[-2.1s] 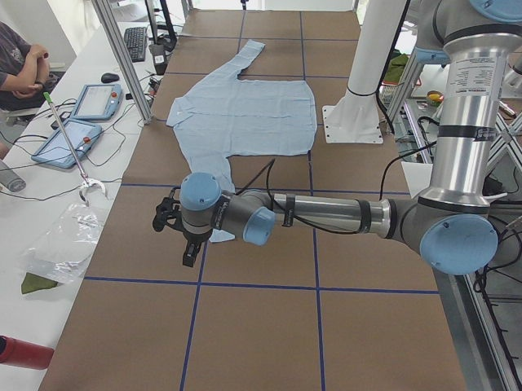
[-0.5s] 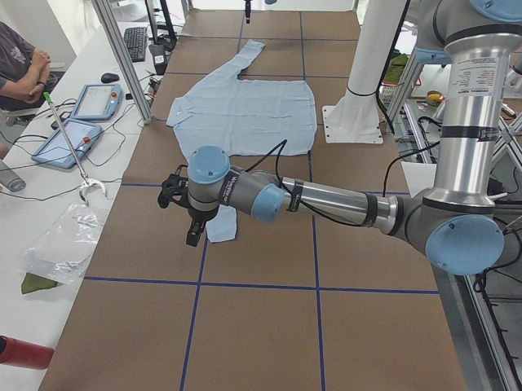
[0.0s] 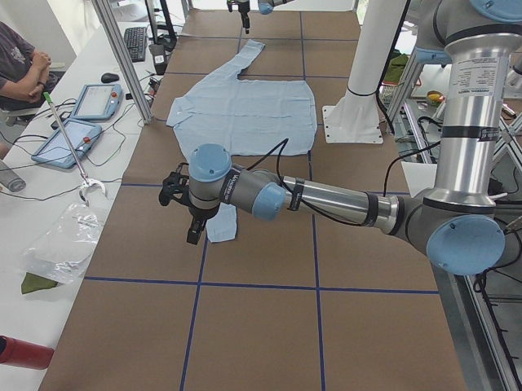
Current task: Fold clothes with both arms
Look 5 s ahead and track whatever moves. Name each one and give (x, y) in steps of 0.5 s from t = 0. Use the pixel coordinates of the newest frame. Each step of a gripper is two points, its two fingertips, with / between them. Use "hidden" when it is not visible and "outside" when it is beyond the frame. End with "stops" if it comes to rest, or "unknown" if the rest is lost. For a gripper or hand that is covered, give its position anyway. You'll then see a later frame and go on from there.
robot's left gripper: (195, 239)/(207, 213) (200, 237)/(211, 210) (201, 237)/(212, 210) (202, 238)/(212, 211) (202, 237)/(212, 210) (203, 237)/(213, 210) stops
robot's right gripper: (247, 34)/(245, 29) (249, 37)/(246, 32) (250, 40)/(247, 35) (252, 42)/(249, 38) (251, 41)/(251, 41) (248, 40)/(248, 40) (240, 51)/(240, 51) (224, 77)/(224, 77) (211, 98)/(211, 98) (212, 110)/(212, 110) (212, 115)/(212, 115)

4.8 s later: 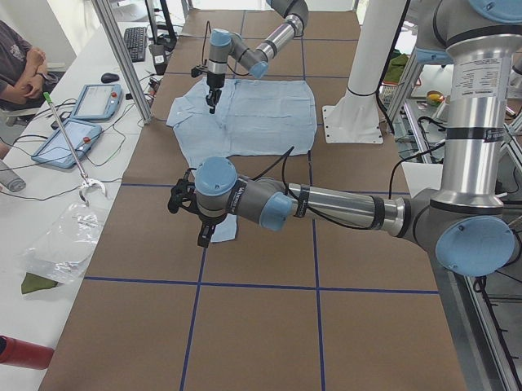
robot's left gripper: (206, 240)/(216, 213) (206, 240)/(216, 213) (206, 236)/(214, 210) (195, 248)/(201, 223) (210, 246)/(213, 228) (217, 244)/(219, 228) (214, 242)/(217, 227) (210, 247)/(213, 231) (210, 246)/(213, 231) stops
robot's right gripper: (212, 114)/(212, 114) (211, 117)/(213, 116) (209, 113)/(218, 108) (219, 99)/(226, 94) (222, 90)/(228, 85) (224, 89)/(228, 83) (224, 90)/(229, 84) (225, 91)/(230, 85) stops

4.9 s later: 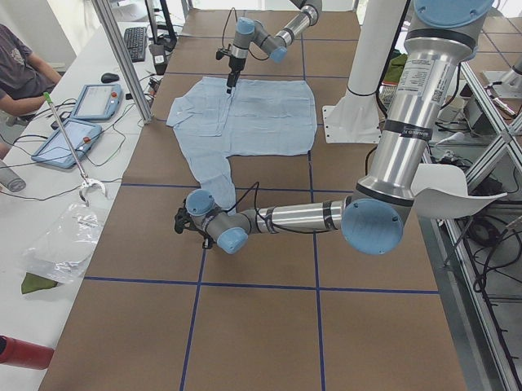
robot's left gripper: (211, 243)/(213, 233) (211, 228)/(211, 227) (207, 172)/(207, 171) (218, 111)/(218, 111) (218, 86)/(218, 86) (223, 82)/(223, 82) (223, 81)/(223, 81) (225, 80)/(222, 71) (239, 80)/(234, 64) (246, 91)/(242, 74) (245, 93)/(241, 77)
robot's right gripper: (228, 94)/(233, 88) (228, 92)/(232, 86) (228, 81)/(232, 76) (231, 72)/(234, 68) (233, 71)/(236, 66) (232, 70)/(236, 65) (232, 65)/(236, 61) (232, 65)/(235, 61) (238, 70)/(242, 67) (268, 80)/(275, 76) (293, 84)/(300, 78)

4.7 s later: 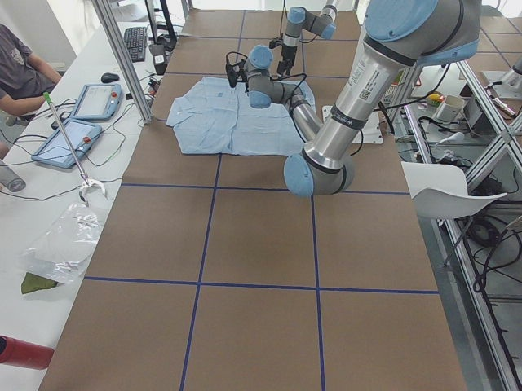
robot's left gripper: (246, 92)/(242, 76) (244, 93)/(240, 77) (245, 93)/(241, 76) (245, 93)/(241, 76) (245, 93)/(241, 77) (262, 102)/(257, 86) (298, 131)/(292, 117) (302, 148)/(296, 136) (305, 153)/(299, 143) (308, 155)/(304, 147) (306, 150)/(306, 150)
robot's right gripper: (280, 81)/(287, 76) (296, 84)/(303, 78) (298, 84)/(304, 79) (300, 85)/(304, 80) (302, 84)/(303, 83) (304, 81)/(304, 81) stops

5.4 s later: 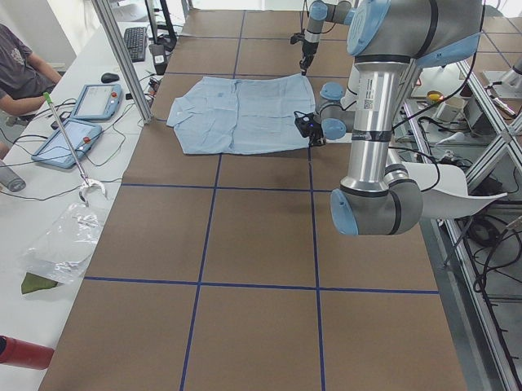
light blue shirt: (244, 115) (243, 115) (243, 115) (240, 115) (233, 116) (226, 116) (221, 116) stops
robot's left gripper: (310, 146)/(310, 146) (319, 138)/(319, 138) (316, 126)/(316, 126) (286, 115)/(286, 115) (262, 112)/(262, 112) (237, 118)/(237, 118) (220, 127)/(220, 127) (203, 138)/(203, 138) (194, 145)/(194, 145) stops
robot's right gripper: (303, 76)/(303, 76) (306, 70)/(306, 70) (301, 65)/(301, 65) (284, 54)/(284, 54) (272, 46)/(272, 46) (253, 51)/(253, 51) (230, 57)/(230, 57) (213, 61)/(213, 61) (207, 66)/(207, 66) (205, 71)/(205, 71) (203, 73)/(208, 71)

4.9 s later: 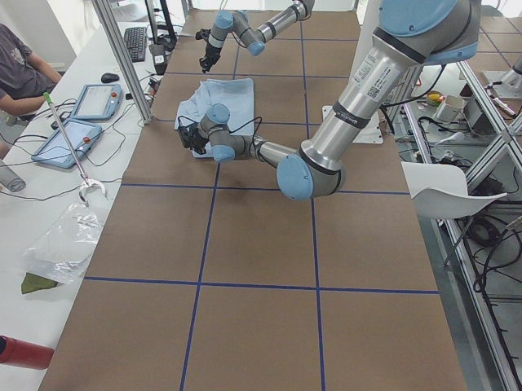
light blue shirt: (219, 118) (219, 118) (219, 118) (219, 118) (219, 118) (219, 118) (234, 110) (249, 102) (263, 101) (274, 99) (274, 99)
robot's left gripper: (191, 148)/(191, 148) (191, 150)/(189, 144) (192, 151)/(189, 145) (192, 151)/(189, 145) (192, 150)/(190, 144) (192, 152)/(190, 146) (192, 152)/(190, 146) (194, 147)/(192, 141) (214, 134)/(211, 127) (252, 139)/(243, 122) (260, 146)/(251, 131)
robot's right gripper: (204, 73)/(207, 72) (222, 74)/(228, 71) (237, 78)/(243, 75) (240, 81)/(245, 77) (244, 82)/(248, 79) (246, 81)/(246, 81) (261, 71)/(261, 71) (293, 73)/(293, 73) (322, 79)/(322, 79) (325, 76)/(328, 73) (303, 70)/(311, 66)

